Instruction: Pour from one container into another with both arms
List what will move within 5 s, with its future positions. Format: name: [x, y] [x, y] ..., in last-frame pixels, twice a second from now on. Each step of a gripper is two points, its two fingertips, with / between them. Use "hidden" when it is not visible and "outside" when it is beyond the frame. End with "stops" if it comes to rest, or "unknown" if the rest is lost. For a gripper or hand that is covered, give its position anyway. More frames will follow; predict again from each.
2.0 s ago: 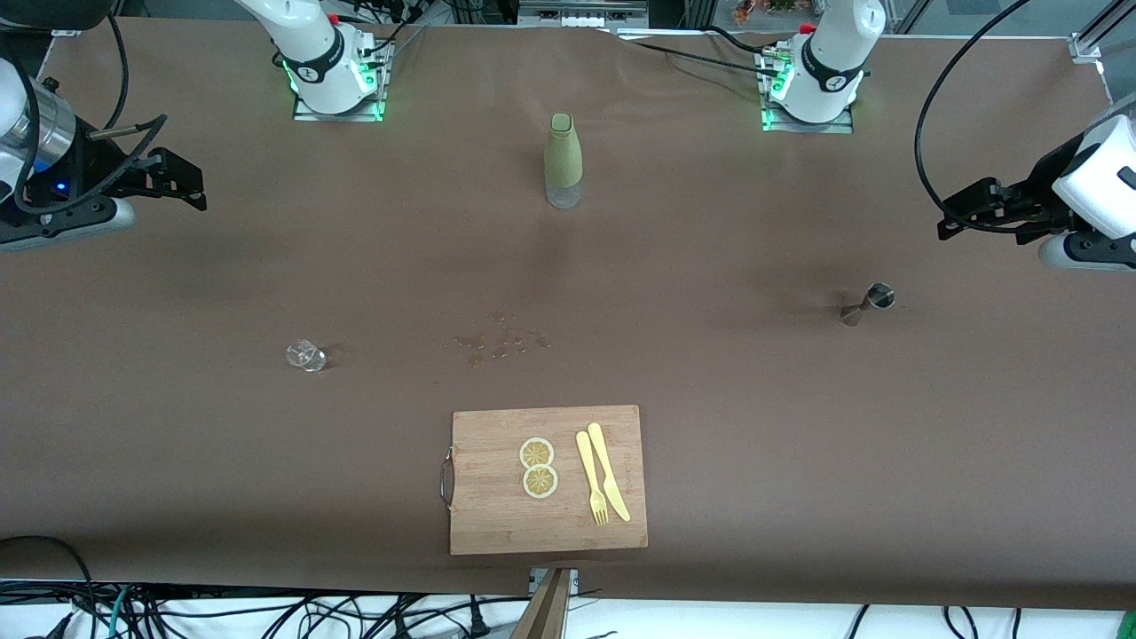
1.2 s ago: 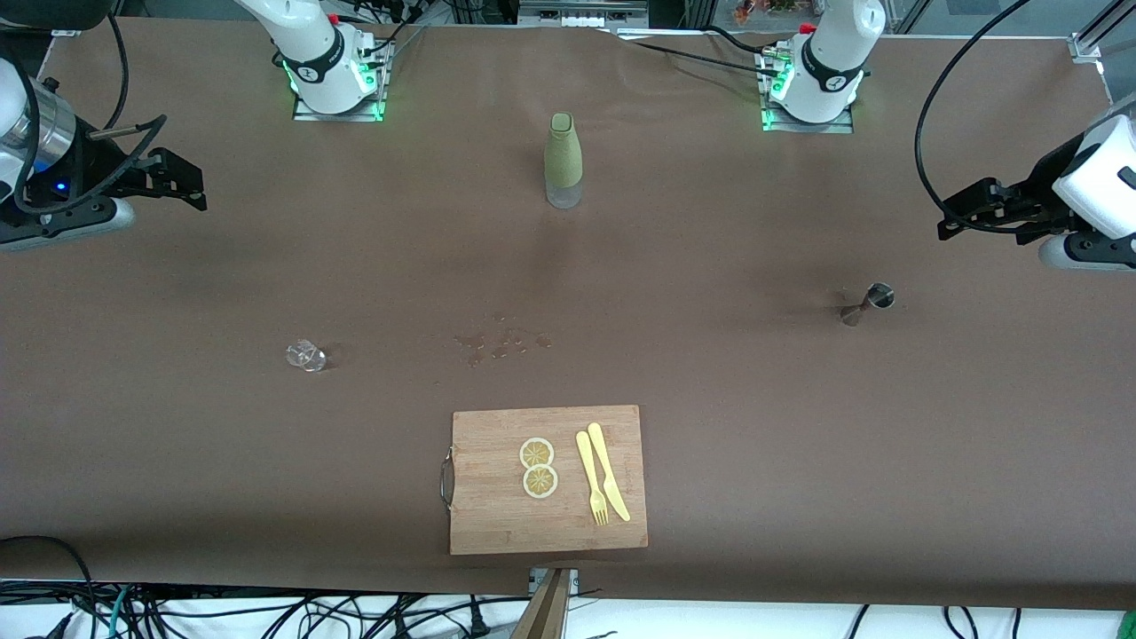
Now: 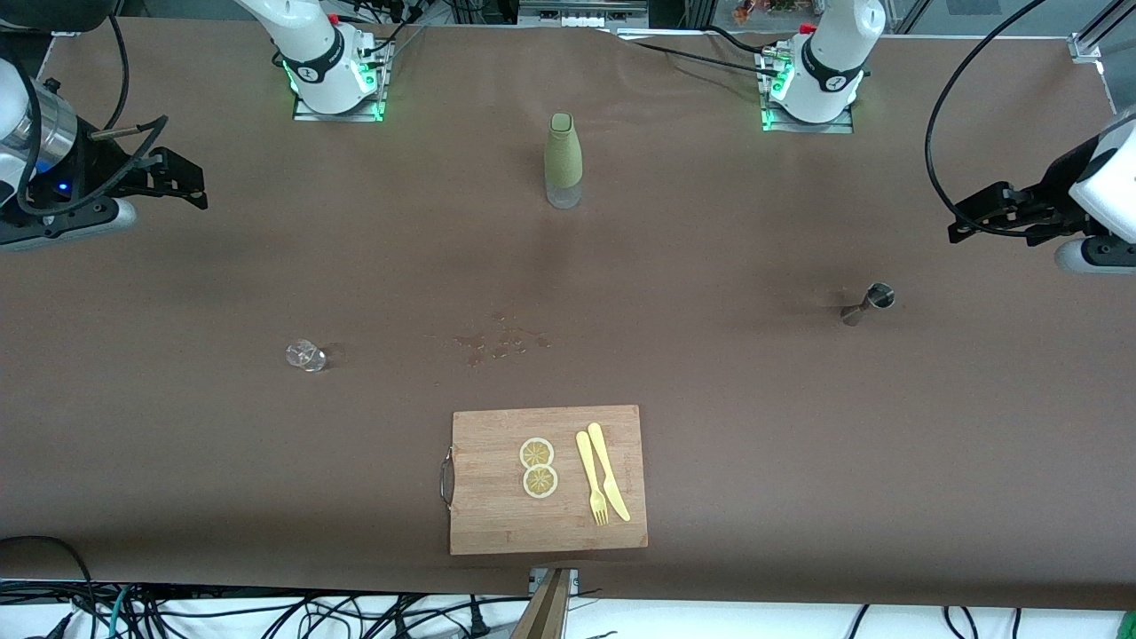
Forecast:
robot's left gripper: [953, 235]/[1024, 237] [955, 237]/[1025, 238] [953, 240]/[1022, 248] [992, 241]/[1043, 276] [992, 228]/[1005, 281] [959, 235]/[956, 288] [913, 253]/[916, 300] [885, 270]/[895, 314] [866, 281]/[876, 325] [857, 282]/[866, 326] [855, 285]/[863, 324]
robot's right gripper: [131, 219]/[200, 204] [130, 219]/[200, 204] [131, 220]/[200, 205] [130, 221]/[199, 207] [150, 239]/[211, 208] [201, 300]/[229, 248] [230, 342]/[232, 289] [258, 355]/[256, 310] [283, 371]/[280, 328] [300, 378]/[297, 336] [319, 377]/[317, 334]

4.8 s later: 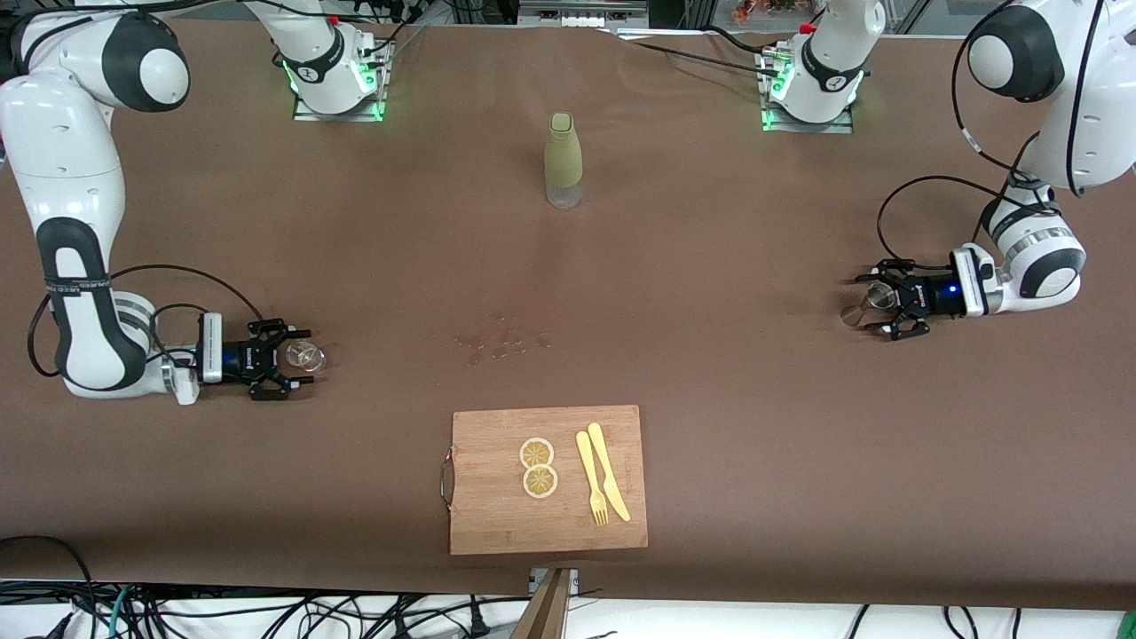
small clear glass: [307, 355] [307, 355] [307, 355] [305, 353] [311, 350] [319, 350] [337, 341] [355, 333] [386, 331] [418, 330] [452, 325]
metal jigger: [868, 304] [866, 302] [864, 300] [861, 305] [798, 333] [716, 350] [659, 346] [602, 342] [560, 337] [537, 338] [521, 341]
robot's left gripper: [857, 282]/[866, 326] [851, 294]/[855, 315] [851, 299]/[853, 310] [847, 305]/[849, 316] [788, 332]/[790, 343] [708, 350]/[710, 362] [645, 354]/[647, 365] [597, 345]/[598, 356] [563, 333]/[565, 345] [542, 340]/[544, 351] [527, 342]/[529, 354]
robot's right gripper: [314, 377]/[311, 335] [324, 377]/[322, 335] [333, 375]/[330, 333] [339, 362]/[338, 344] [345, 357]/[344, 348] [353, 356]/[352, 347] [375, 334]/[374, 324] [387, 330]/[385, 319] [418, 331]/[417, 320] [441, 333]/[441, 322] [473, 326]/[474, 316]

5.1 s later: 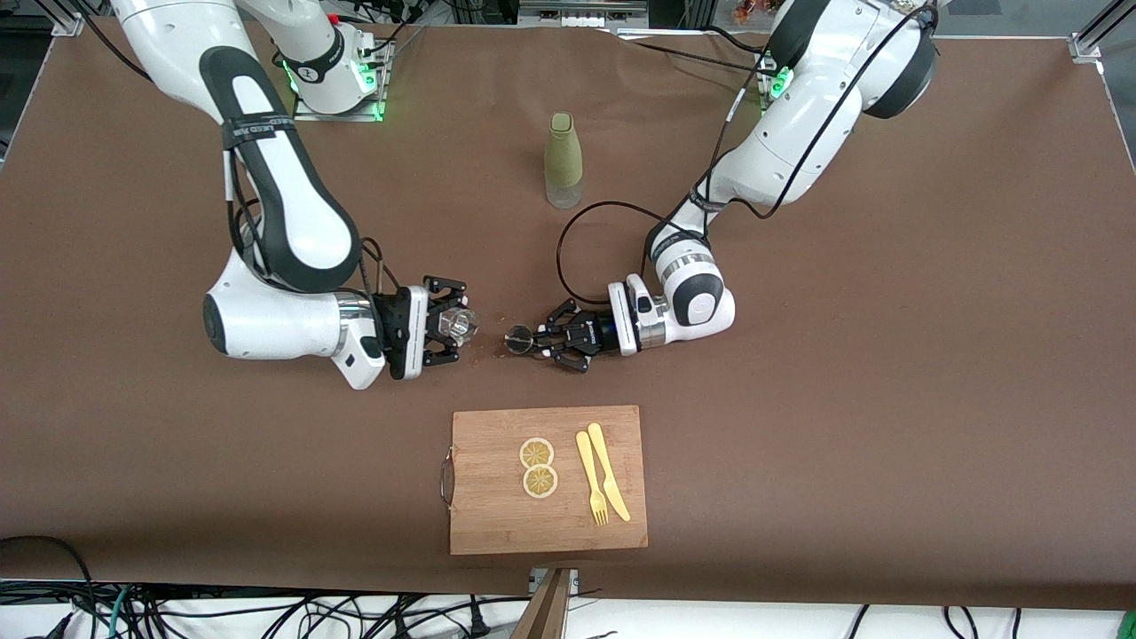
small clear glass: [458, 325] [477, 322] [484, 321] [486, 321] [489, 321] [490, 321] [490, 320] [491, 316] [477, 310] [440, 301] [381, 316]
metal jigger: [518, 341] [514, 339] [513, 339] [512, 339] [511, 337] [509, 337] [509, 337] [509, 337] [522, 341] [552, 350] [632, 334]
robot's left gripper: [525, 341]/[527, 353] [518, 340]/[521, 351] [518, 340]/[520, 351] [518, 340]/[520, 351] [516, 338]/[518, 350] [515, 338]/[517, 350] [515, 338]/[517, 350] [515, 338]/[517, 350] [521, 346]/[523, 357] [553, 356]/[556, 367] [636, 337]/[636, 349]
robot's right gripper: [477, 326]/[478, 315] [497, 325]/[499, 314] [495, 325]/[497, 315] [489, 327]/[491, 316] [495, 324]/[497, 313] [491, 325]/[493, 315] [490, 325]/[493, 315] [492, 329]/[495, 319] [499, 316]/[502, 304] [459, 315]/[464, 303] [404, 332]/[409, 320]

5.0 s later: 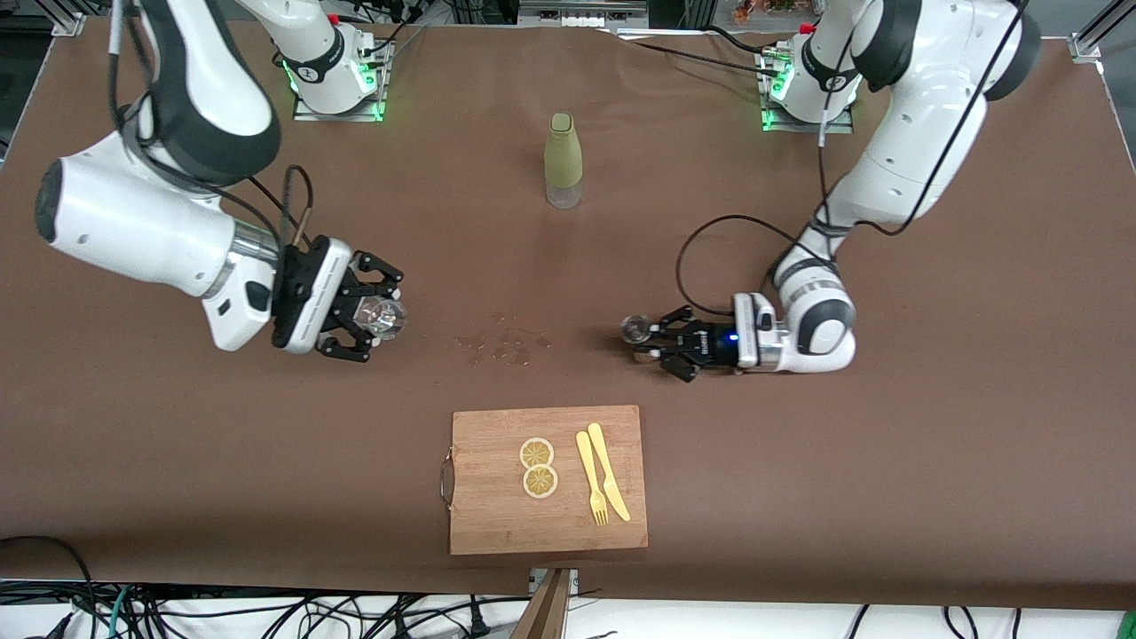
small clear glass: [380, 316] [321, 324] [292, 337] [289, 344] [316, 340] [325, 345] stops
metal jigger: [634, 334] [747, 317] [796, 308] [831, 302] [837, 300] [844, 300] [850, 300] stops
robot's left gripper: [638, 337]/[638, 349] [746, 321]/[745, 333] [800, 307]/[799, 318] [827, 303]/[828, 313] [831, 300]/[831, 310] [836, 301]/[836, 311] [840, 301]/[840, 311] [844, 293]/[844, 320] [881, 297]/[879, 341] [930, 295]/[923, 343] [932, 296]/[937, 336]
robot's right gripper: [403, 332]/[408, 320] [363, 340]/[367, 327] [312, 355]/[314, 343] [326, 354]/[326, 344] [349, 348]/[349, 338] [359, 353]/[360, 343] [358, 358]/[359, 344] [354, 362]/[356, 340] [348, 368]/[352, 334] [331, 366]/[335, 323] [288, 364]/[292, 321]

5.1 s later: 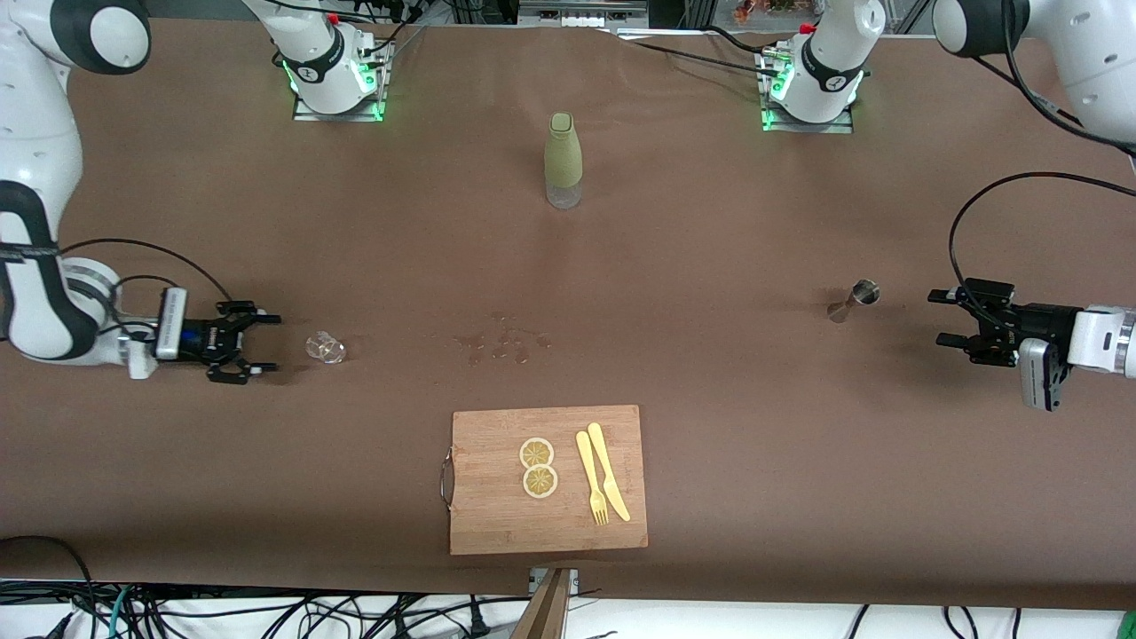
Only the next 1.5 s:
robot's left gripper: [929, 296]/[938, 336] [912, 287]/[946, 315] [909, 257]/[966, 282] [956, 220]/[1023, 244]
robot's right gripper: [275, 364]/[278, 321] [198, 353]/[204, 298] [140, 282]/[177, 224] [128, 198]/[193, 169]

